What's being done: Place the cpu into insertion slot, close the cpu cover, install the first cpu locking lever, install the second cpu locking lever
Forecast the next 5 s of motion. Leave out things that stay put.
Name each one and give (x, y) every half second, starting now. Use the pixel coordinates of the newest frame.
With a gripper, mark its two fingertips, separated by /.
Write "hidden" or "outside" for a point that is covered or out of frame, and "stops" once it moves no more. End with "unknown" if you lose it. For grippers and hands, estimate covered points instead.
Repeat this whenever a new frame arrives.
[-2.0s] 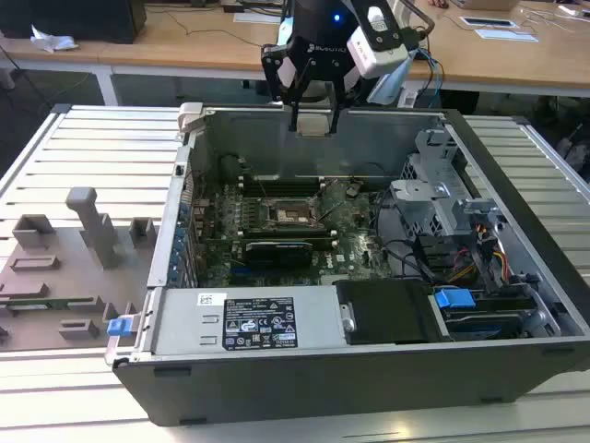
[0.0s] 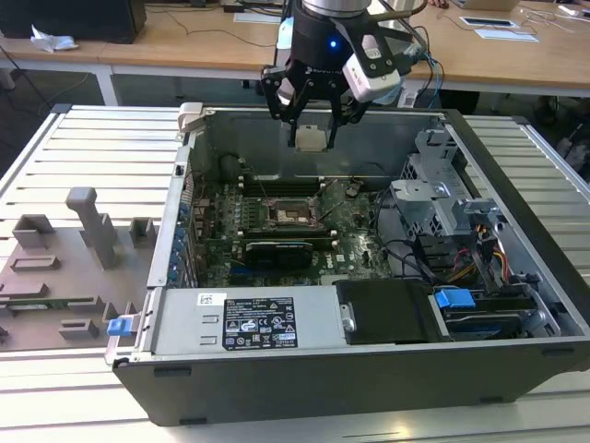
silver square CPU: (311, 139) (310, 144) (310, 147) (309, 150) (309, 152) (309, 155) (308, 158) (308, 161) (308, 163) stops
gripper: (326, 146)/(294, 145) (326, 150)/(294, 149) (325, 154)/(294, 153) (325, 156)/(294, 155) (324, 158)/(293, 157) (324, 161)/(293, 160) (324, 163)/(293, 162) (323, 166)/(293, 164) (323, 168)/(293, 167) stops

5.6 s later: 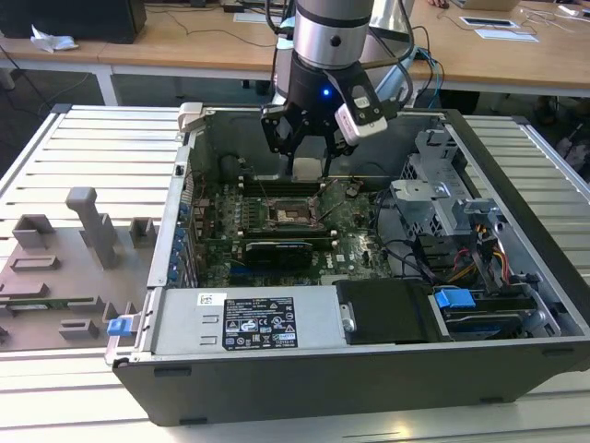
silver square CPU: (307, 170) (307, 172) (306, 174) (306, 176) (306, 178) (306, 179) (305, 181) (304, 182) (301, 183) (298, 186) (298, 189)
gripper: (322, 174)/(292, 173) (322, 176)/(292, 175) (321, 178)/(292, 177) (321, 180)/(292, 179) (321, 181)/(291, 180) (321, 183)/(291, 182) (320, 185)/(291, 185) (319, 185)/(291, 185) (316, 186)/(288, 186) (312, 190)/(284, 190) (312, 194)/(284, 193)

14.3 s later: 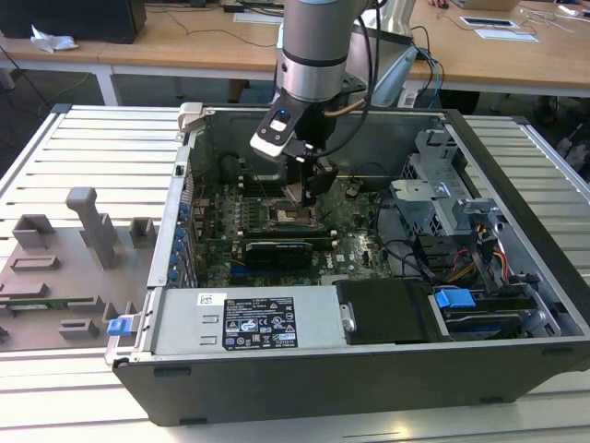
gripper: (307, 204)/(294, 187) (306, 205)/(295, 187) (306, 206)/(296, 188) (305, 207)/(297, 189) (305, 207)/(297, 189) (304, 208)/(298, 189) (303, 208)/(298, 189) (302, 208)/(299, 189) (301, 208)/(298, 189) (296, 209)/(293, 190) (295, 212)/(292, 193)

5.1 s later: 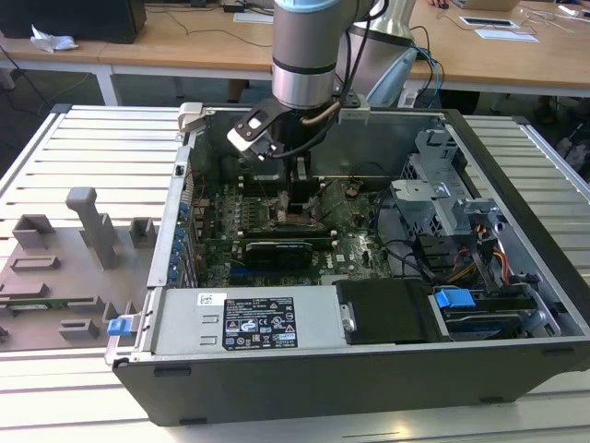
gripper: (295, 213)/(292, 194) (293, 214)/(290, 196) (291, 216)/(288, 197) (290, 218)/(288, 199) (290, 219)/(288, 200) (290, 219)/(288, 201) (290, 222)/(288, 204) stops

